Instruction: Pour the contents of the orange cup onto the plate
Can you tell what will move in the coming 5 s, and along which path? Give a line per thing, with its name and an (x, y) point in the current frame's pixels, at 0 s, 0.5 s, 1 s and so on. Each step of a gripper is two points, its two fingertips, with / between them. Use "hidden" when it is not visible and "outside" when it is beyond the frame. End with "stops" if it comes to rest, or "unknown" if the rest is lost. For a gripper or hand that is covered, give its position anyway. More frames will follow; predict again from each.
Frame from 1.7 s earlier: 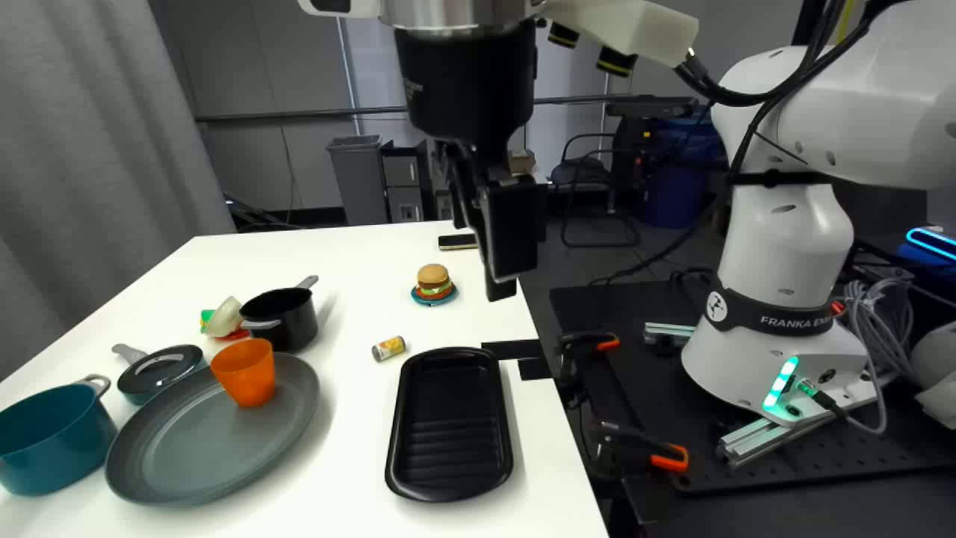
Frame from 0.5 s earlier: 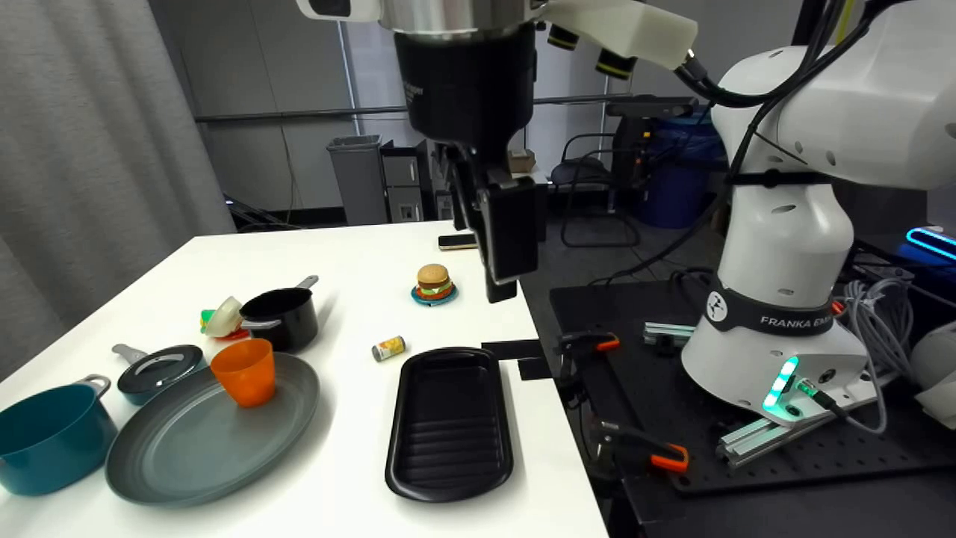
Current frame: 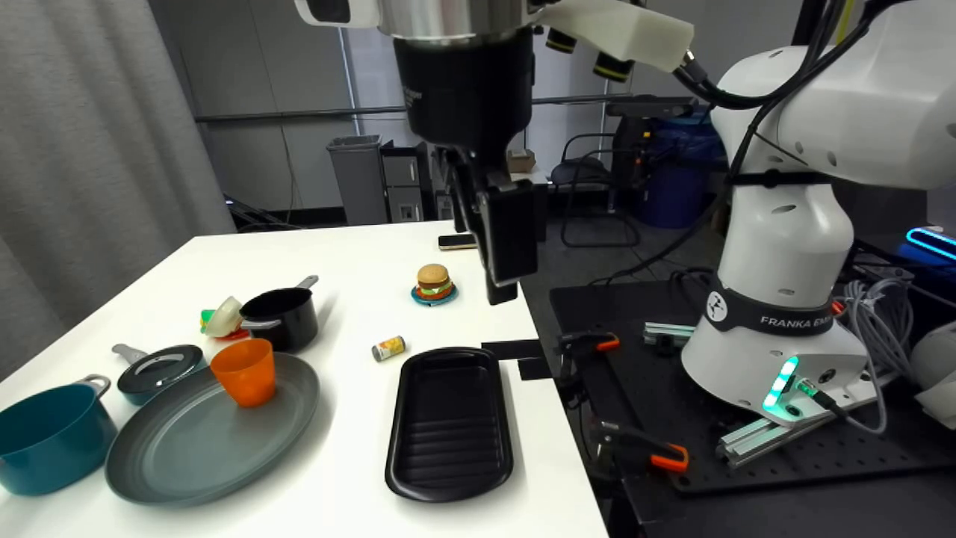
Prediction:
gripper: (465, 228)/(497, 293) (459, 249)/(483, 311) (440, 288)/(451, 347) (425, 315)/(429, 372) (420, 319)/(423, 377) (397, 296)/(411, 356) (355, 268)/(365, 331) (348, 271)/(356, 334) (348, 270)/(356, 334) (350, 281)/(357, 344) (325, 309)/(320, 371)

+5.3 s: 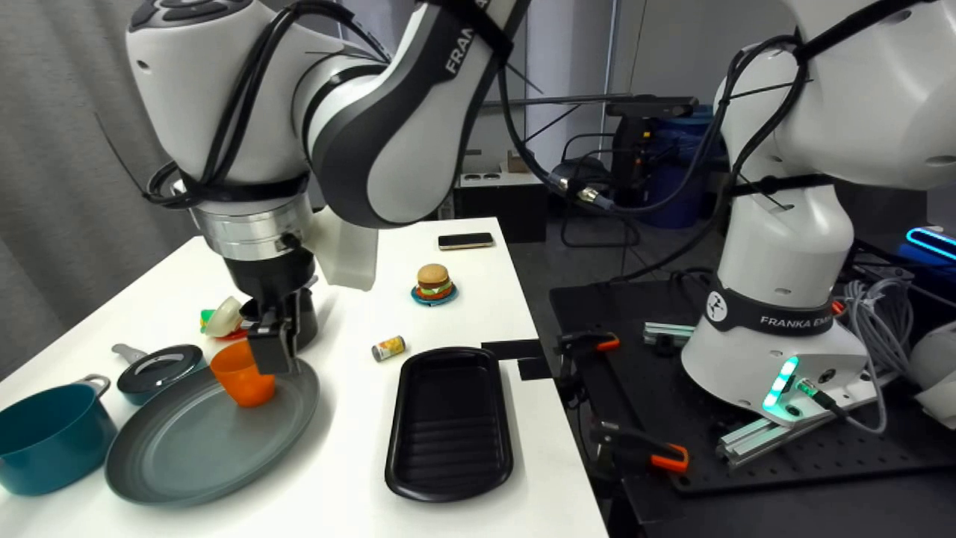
gripper: (302, 312)/(290, 371) (281, 322)/(263, 379) (266, 325)/(244, 381) (264, 327)/(243, 385) (263, 322)/(242, 378) (262, 316)/(240, 371) (240, 325)/(213, 380) (238, 344)/(209, 401) (257, 353)/(231, 408) (256, 356)/(230, 412) (246, 361)/(220, 418)

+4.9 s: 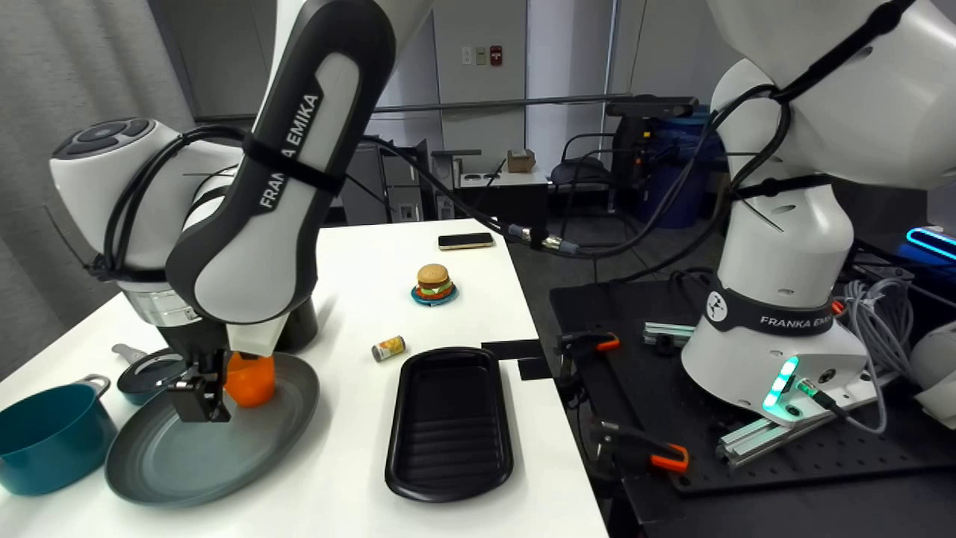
orange cup: (245, 372) (245, 373) (245, 374) (245, 375) (239, 378) (238, 378) (239, 378) (258, 345) (283, 305) (286, 292) (274, 277)
large gray plate: (214, 427) (214, 427) (214, 427) (214, 427) (214, 427) (214, 427) (214, 427) (225, 413) (247, 394) (257, 386) (257, 386)
black saucepan: (279, 318) (279, 318) (279, 318) (279, 318) (279, 318) (279, 318) (279, 318) (282, 313) (319, 294) (338, 287) (338, 287)
gripper: (250, 359)/(224, 415) (242, 365)/(215, 423) (240, 373)/(213, 426) (232, 392)/(222, 412) (221, 396)/(219, 400) (217, 390)/(216, 392) (217, 389)/(215, 392) (230, 363)/(229, 366) (275, 291)/(274, 293) (269, 295)/(267, 297) (252, 278)/(251, 280)

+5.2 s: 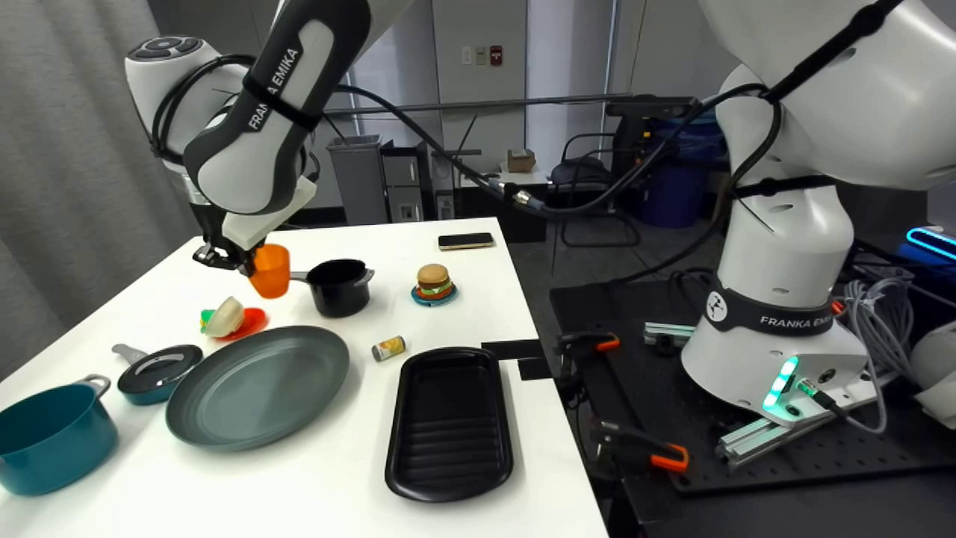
orange cup: (269, 271) (248, 285) (227, 299) (206, 315) (173, 351) (141, 388) (105, 421) (66, 423) (100, 355) (72, 314) (35, 291)
gripper: (250, 270)/(248, 272) (256, 267)/(254, 269) (226, 281)/(224, 283) (182, 312)/(179, 313) (148, 376)/(145, 377) (134, 392)/(130, 393) (91, 391)/(86, 391) (55, 388)/(50, 387) (115, 311)/(112, 310) (85, 279)/(82, 277) (47, 255)/(44, 252)

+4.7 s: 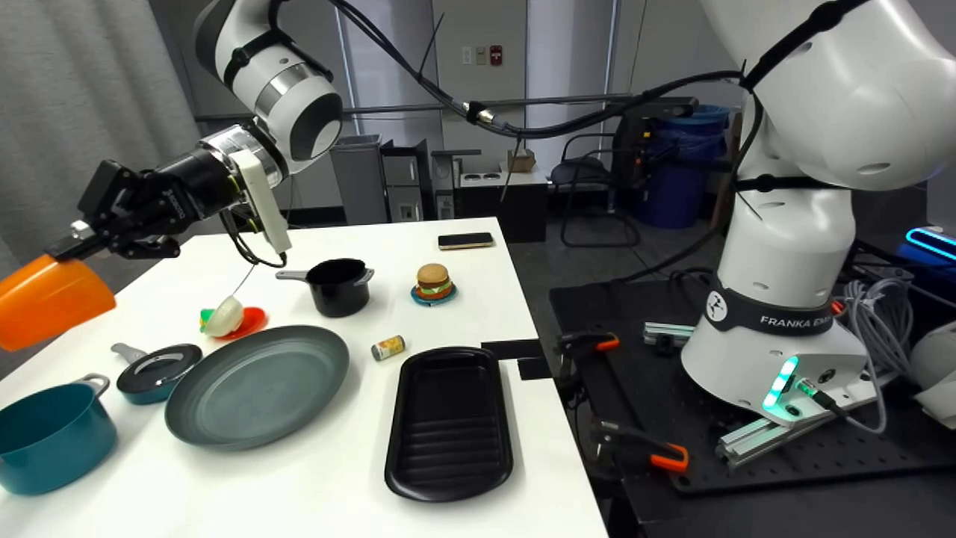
orange cup: (46, 302) (25, 281) (7, 246) (6, 241) (8, 244) (75, 276) (164, 319) (249, 346) (309, 343) (328, 334) (347, 319)
large gray plate: (257, 386) (257, 386) (257, 386) (257, 386) (257, 386) (257, 386) (257, 386) (257, 386) (260, 385) (270, 382) (294, 374)
yellow toy fry: hidden (223, 390) (216, 391) (211, 378) (211, 394) (211, 400) (211, 400) (211, 400) (213, 401) (220, 402) (245, 399)
yellow toy fry: hidden (78, 285) (49, 262) (211, 379) (291, 407) (305, 407) (305, 407) (305, 407) (308, 405) (319, 401) (345, 387)
yellow toy fry: hidden hidden hidden (270, 356) (304, 360) (315, 362) (315, 362) (315, 362) (317, 361) (324, 358) (340, 349)
yellow toy fry: hidden hidden hidden (196, 305) (239, 347) (255, 361) (256, 361) (257, 360) (258, 360) (262, 360) (276, 357)
yellow toy fry: hidden hidden hidden (106, 305) (242, 350) (287, 365) (287, 365) (287, 365) (288, 364) (294, 362) (310, 356)
yellow toy fry: hidden hidden hidden (134, 336) (266, 374) (309, 387) (309, 387) (309, 387) (312, 386) (322, 383) (344, 370)
gripper: (65, 267)/(63, 265) (35, 247)/(32, 244) outside outside (1, 211)/outside (79, 243)/(77, 240) (172, 295)/(170, 293) (259, 325)/(258, 325) (310, 323)/(309, 323) (320, 321)/(320, 321) (347, 305)/(347, 305)

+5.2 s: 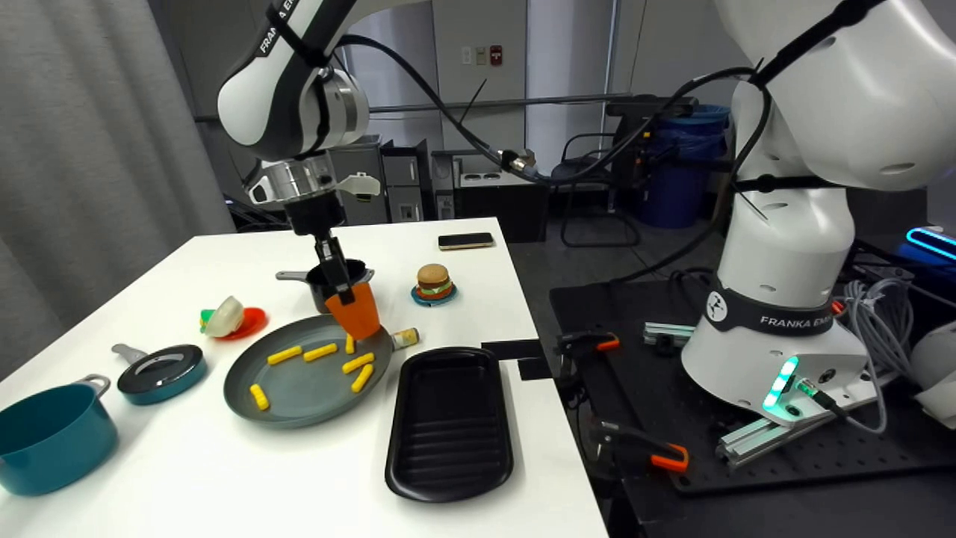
orange cup: (354, 311) (346, 308) (328, 307) (321, 309) (315, 312) (311, 315) (313, 319) (315, 323) stops
gripper: (351, 300)/(351, 301) (344, 299)/(344, 300) (324, 298)/(324, 300) (316, 302)/(316, 303) (311, 307)/(311, 308) (306, 304)/(306, 306) (308, 306)/(307, 307) (310, 307)/(309, 308) (311, 300)/(307, 313) (312, 289)/(304, 314) (309, 298)/(301, 323)

